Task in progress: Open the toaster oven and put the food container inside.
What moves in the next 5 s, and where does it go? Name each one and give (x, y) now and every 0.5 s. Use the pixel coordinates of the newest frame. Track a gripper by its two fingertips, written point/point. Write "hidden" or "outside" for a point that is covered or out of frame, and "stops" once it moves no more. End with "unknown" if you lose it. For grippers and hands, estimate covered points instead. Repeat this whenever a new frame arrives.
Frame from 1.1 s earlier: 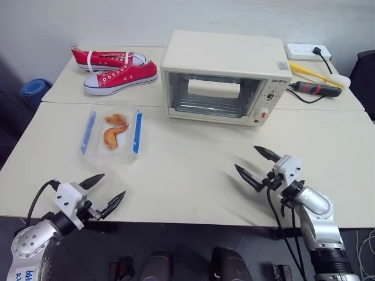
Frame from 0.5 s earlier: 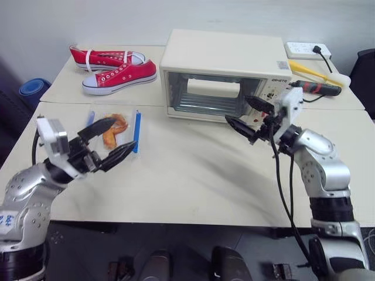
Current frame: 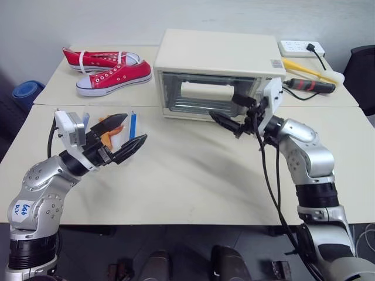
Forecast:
clear food container with blue clips: (107, 133) (110, 133) (112, 132) (111, 132) (112, 131) (110, 133) (109, 133) (114, 133) (118, 135) (125, 132) (156, 125)
glass toaster oven door with white handle: (207, 98) (208, 115) (209, 127) (206, 138) stops
left gripper: (128, 115)/(147, 135) (141, 118)/(155, 132) (159, 123)/(165, 129) (172, 132)/(175, 137) (145, 141)/(156, 153) (54, 174)/(76, 180) (107, 164)/(110, 166) (108, 147)/(111, 151) (98, 148)/(101, 151) (99, 133)/(101, 137) (126, 114)/(127, 117)
right gripper: (229, 95)/(209, 112) (243, 122)/(224, 141) (260, 144)/(242, 164) (275, 150)/(256, 172) (254, 130)/(237, 159) (231, 134)/(221, 168) (231, 140)/(224, 173) (233, 143)/(225, 177) (234, 146)/(226, 179) (244, 147)/(233, 177) (256, 145)/(242, 173)

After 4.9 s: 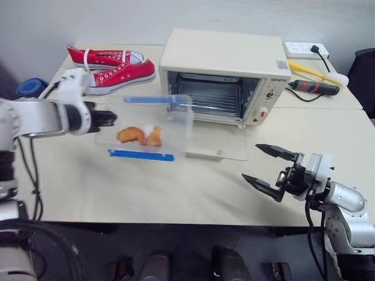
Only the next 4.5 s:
clear food container with blue clips: (145, 125) (197, 124) (203, 125) (200, 125) (205, 121) (203, 96) (197, 93) stops
glass toaster oven door with white handle: (205, 139) (204, 139) (203, 139) (200, 139) (204, 139) (199, 138) (194, 138) (196, 125) (199, 109) (202, 94)
left gripper: (115, 115)/(117, 118) (169, 111)/(170, 114) (182, 102)/(183, 106) (136, 130)/(141, 134) (183, 150)/(185, 152) (189, 113)/(190, 115) (179, 119)/(181, 121) (153, 123)/(159, 130) (131, 123)/(143, 137) (108, 124)/(127, 143)
right gripper: (255, 145)/(241, 174) (261, 145)/(242, 172) (264, 148)/(242, 174) (247, 156)/(237, 172) (215, 149)/(213, 152) (217, 125)/(216, 127) (226, 124)/(225, 125) (233, 126)/(231, 129) (234, 121)/(232, 127) (236, 117)/(232, 124)

